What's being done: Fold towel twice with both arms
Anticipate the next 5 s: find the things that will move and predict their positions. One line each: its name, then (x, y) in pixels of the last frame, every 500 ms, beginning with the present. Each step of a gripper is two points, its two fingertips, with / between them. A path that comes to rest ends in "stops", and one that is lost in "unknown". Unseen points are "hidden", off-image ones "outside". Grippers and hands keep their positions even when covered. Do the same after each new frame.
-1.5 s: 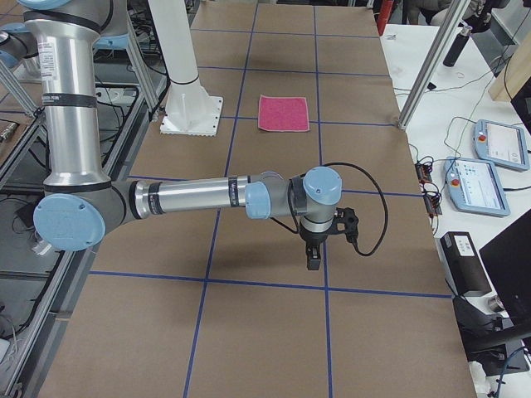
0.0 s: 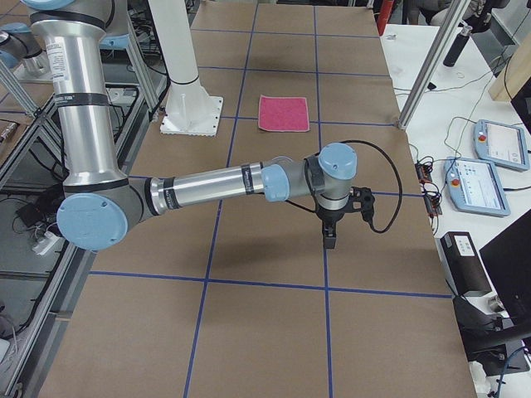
robot's left gripper: outside (324, 8)/(322, 16) (314, 40)/(317, 46) (298, 62)/(305, 64) (278, 78)/(284, 80) (266, 87)/(272, 90) (261, 90)/(266, 93) (261, 93)/(265, 96) (260, 97)/(263, 99) stops
robot's right gripper: (326, 217)/(327, 244) (338, 177)/(339, 199) (329, 149)/(328, 169) (314, 122)/(309, 143) (289, 113)/(284, 132) (275, 110)/(270, 128) (268, 109)/(263, 127) stops

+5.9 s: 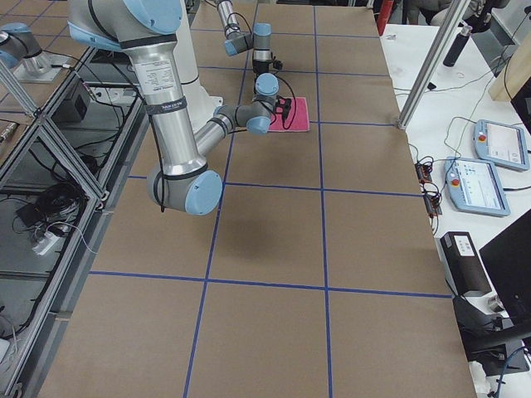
robot's right gripper: (266, 107)/(262, 125) (267, 107)/(263, 125) (267, 112)/(263, 127) (267, 115)/(263, 128) (266, 117)/(263, 128) (265, 117)/(262, 128) (264, 118)/(262, 128) (264, 121)/(262, 130) (263, 123)/(262, 127) (263, 121)/(263, 121) (260, 115)/(260, 115)

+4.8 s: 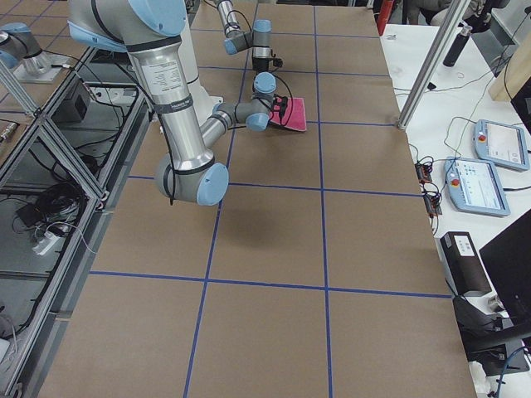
pink and grey towel: (283, 111) (285, 112) (287, 113) (289, 114) (291, 114) (293, 114) stops
robot's left gripper: (259, 97)/(259, 97) (258, 94)/(258, 94) (274, 89)/(274, 89) (283, 91)/(283, 91) (287, 92)/(287, 92) (290, 95)/(290, 95) (292, 96)/(292, 96) (293, 95)/(293, 95) (293, 96)/(293, 96) (291, 94)/(296, 95) (295, 88)/(303, 90)
robot's right gripper: (261, 116)/(261, 116) (261, 115)/(261, 115) (274, 116)/(274, 116) (285, 117)/(285, 117) (295, 123)/(295, 123) (298, 121)/(298, 122) (301, 123)/(301, 123) (302, 125)/(302, 125) (303, 125)/(303, 126) (307, 119)/(303, 129) (309, 114)/(304, 131)

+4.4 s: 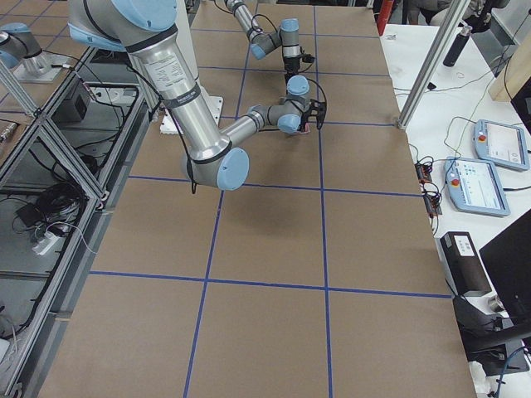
pink and grey towel: (296, 115) (297, 115) (297, 115) (297, 115) (296, 115) (297, 117) (300, 121) (297, 121) (286, 118) (275, 115) (272, 113)
robot's left gripper: (292, 95)/(295, 96) (292, 89)/(300, 92) (300, 84)/(309, 85) (302, 82)/(310, 84) stops
robot's right gripper: (305, 121)/(303, 128) (309, 114)/(304, 131) (307, 115)/(300, 132) (298, 119)/(292, 134) (294, 122)/(288, 135) (291, 128)/(290, 129) (296, 130)/(296, 130) (302, 135)/(302, 135) (284, 124)/(283, 124) (260, 105)/(260, 105) (262, 95)/(261, 96)

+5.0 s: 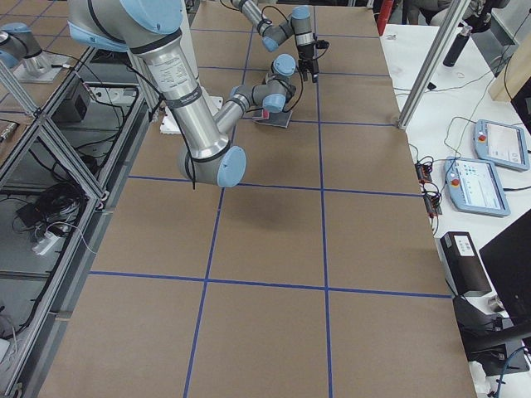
robot's left gripper: (305, 80)/(314, 82) (305, 80)/(314, 82) (305, 80)/(314, 82) (302, 79)/(310, 81) (294, 72)/(301, 73) (280, 78)/(289, 79) (257, 88)/(264, 90) (250, 93)/(255, 96) (248, 96)/(251, 98) stops
robot's right gripper: (262, 95)/(262, 95) (268, 92)/(267, 93) (270, 87)/(266, 93) (280, 82)/(272, 98) (300, 99)/(293, 117) (318, 116)/(312, 134) stops

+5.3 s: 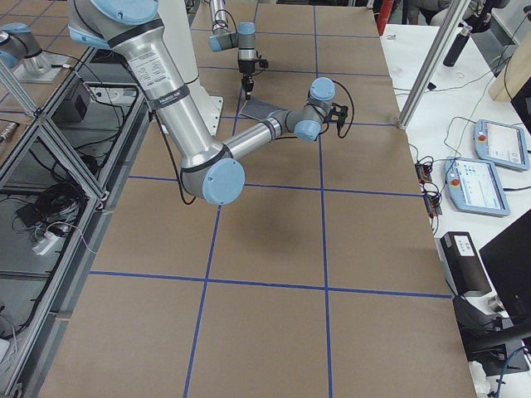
pink and grey towel: (265, 112) (269, 113) (273, 113) (276, 114) (277, 114) (279, 114) (281, 115) (282, 115) (284, 116) stops
robot's left gripper: (247, 99)/(247, 99) (246, 97)/(246, 97) (261, 100)/(261, 100) (277, 103)/(277, 103) (278, 105)/(278, 105) (284, 103)/(285, 103) (289, 106)/(289, 106) (290, 107)/(291, 107) (293, 109)/(293, 109) (298, 114)/(299, 114) (303, 115)/(303, 115)

